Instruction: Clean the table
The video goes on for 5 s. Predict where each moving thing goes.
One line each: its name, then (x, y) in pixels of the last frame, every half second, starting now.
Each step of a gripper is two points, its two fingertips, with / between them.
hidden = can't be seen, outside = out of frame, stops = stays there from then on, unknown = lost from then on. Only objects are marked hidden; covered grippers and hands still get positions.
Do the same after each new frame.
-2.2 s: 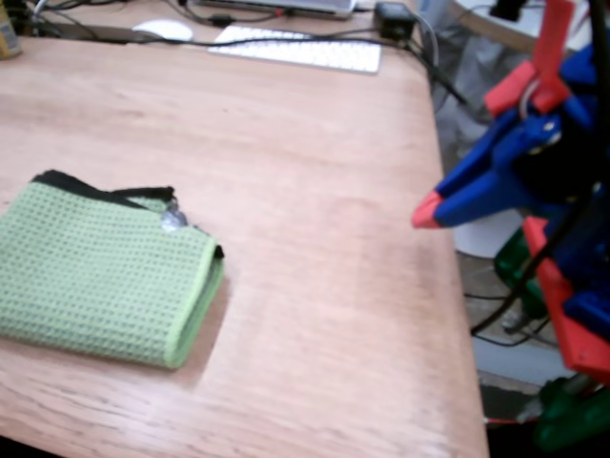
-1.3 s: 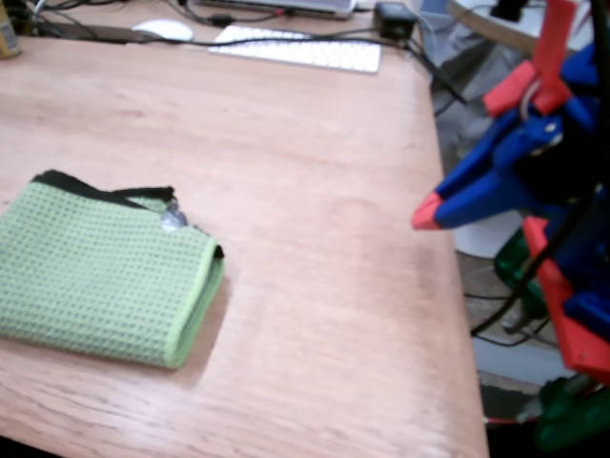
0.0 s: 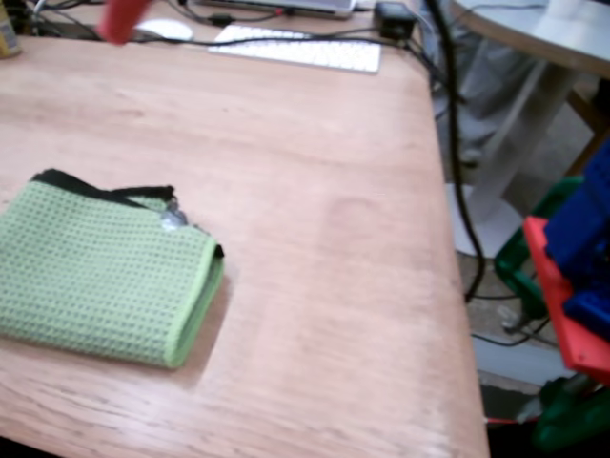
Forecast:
green folded cloth: (101, 270) (102, 271) (149, 287) (228, 314) (306, 340) (335, 271) (351, 177) (350, 120) (280, 207) (209, 294) (248, 250)
blue gripper with red fingertips: (112, 39)/(127, 2) (82, 180)/(99, 142) (120, 243)/(135, 206) (204, 254)/(213, 218) (288, 264)/(291, 229) (328, 210)/(330, 185) (356, 141)/(359, 126) (362, 102)/(365, 95) (274, 187)/(277, 174) (186, 273)/(190, 253) (230, 231)/(234, 215)

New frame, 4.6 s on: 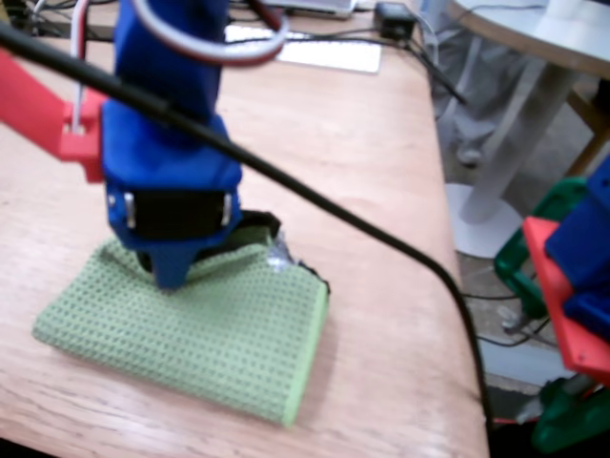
green folded cloth: (195, 311) (261, 235) (327, 158) (379, 97) hidden hidden hidden (185, 93) (298, 99) (388, 121) (388, 200)
blue gripper with red fingertips: (169, 290)/(173, 269) (245, 216)/(249, 201) (322, 143)/(326, 133) (383, 84)/(388, 78) outside outside outside (204, 74)/(209, 67) (319, 83)/(324, 77) (407, 108)/(411, 101) (386, 194)/(391, 180)

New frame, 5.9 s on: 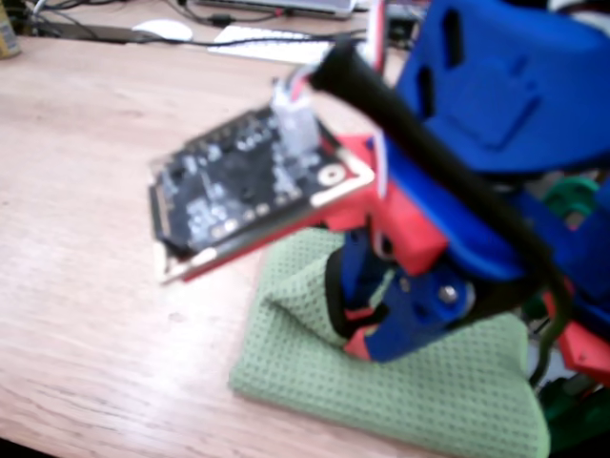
green folded cloth: (389, 342) (351, 346) (334, 342) (332, 336) stops
blue gripper with red fingertips: (347, 349)/(354, 323) (310, 366)/(299, 276) (389, 287)/(332, 173) (505, 177)/(406, 75) (455, 199)/(410, 151) (416, 216)/(414, 210) stops

